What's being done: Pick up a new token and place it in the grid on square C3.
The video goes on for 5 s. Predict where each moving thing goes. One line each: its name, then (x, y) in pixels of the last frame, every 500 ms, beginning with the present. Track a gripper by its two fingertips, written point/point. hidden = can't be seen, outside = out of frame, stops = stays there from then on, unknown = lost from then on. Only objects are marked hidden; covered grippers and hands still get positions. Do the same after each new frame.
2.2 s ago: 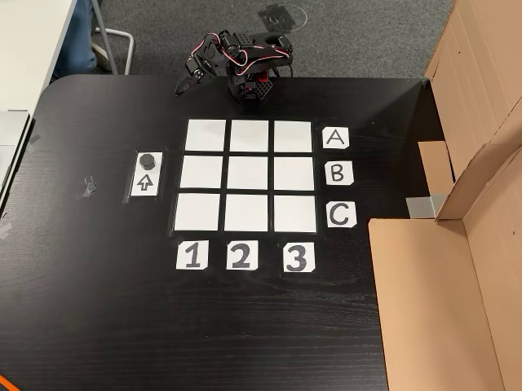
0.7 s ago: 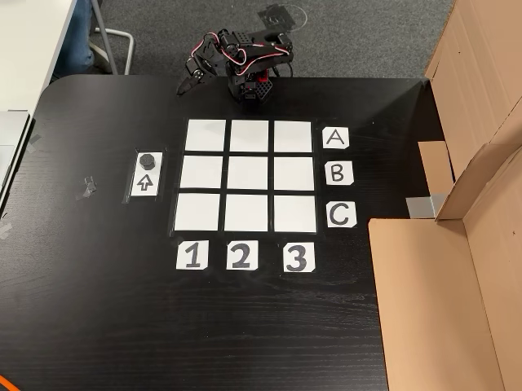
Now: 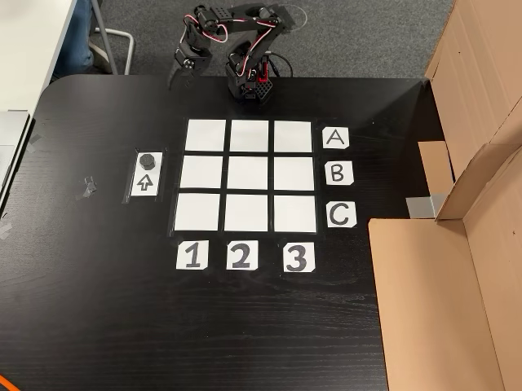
gripper: (184, 90)/(171, 90) (165, 92)/(144, 94) (149, 100)/(121, 105) (150, 107)/(120, 116) (150, 124)/(120, 136) (151, 136)/(122, 149) (154, 148)/(124, 163) (158, 156)/(127, 172) (157, 157)/(126, 173) (155, 160)/(133, 171) (153, 160)/(144, 165)

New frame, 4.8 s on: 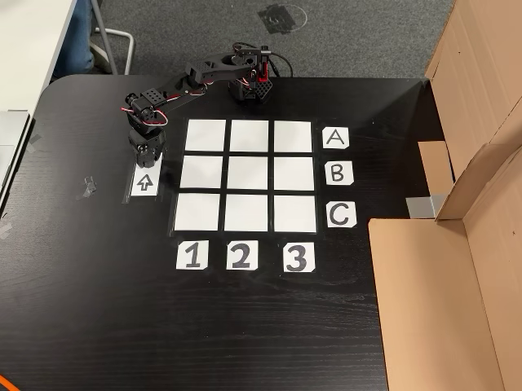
dark round token: (148, 160) (146, 157) (166, 159) (184, 153) (210, 148) (249, 150) (272, 162) (281, 178) (284, 190) (289, 197) (294, 201)
gripper: (155, 161)/(146, 166) (153, 159)/(144, 164) (173, 160)/(165, 166) (189, 152)/(182, 160) (215, 147)/(210, 155) (253, 149)/(250, 157) (275, 160)/(274, 169) (285, 176)/(285, 185) (288, 189)/(288, 198) (293, 197)/(293, 206) (297, 200)/(298, 209)

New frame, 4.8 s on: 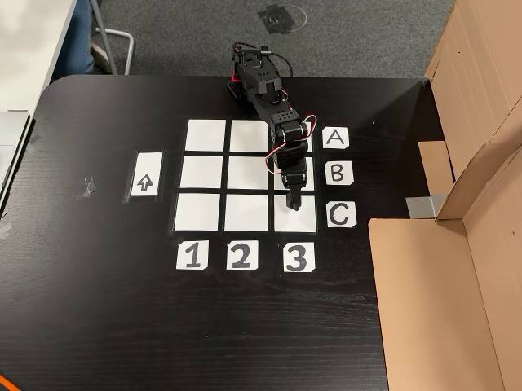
dark round token: (294, 200) (294, 203) (295, 206) (298, 209) (301, 212) stops
gripper: (297, 200)/(298, 208) (298, 201)/(298, 209) (297, 205)/(298, 227) (298, 203)/(300, 230) (288, 190)/(286, 211) (240, 157)/(231, 158) (183, 117)/(166, 98) (149, 78)/(129, 51) (144, 65)/(143, 65) (158, 69)/(158, 69) (170, 79)/(170, 79)

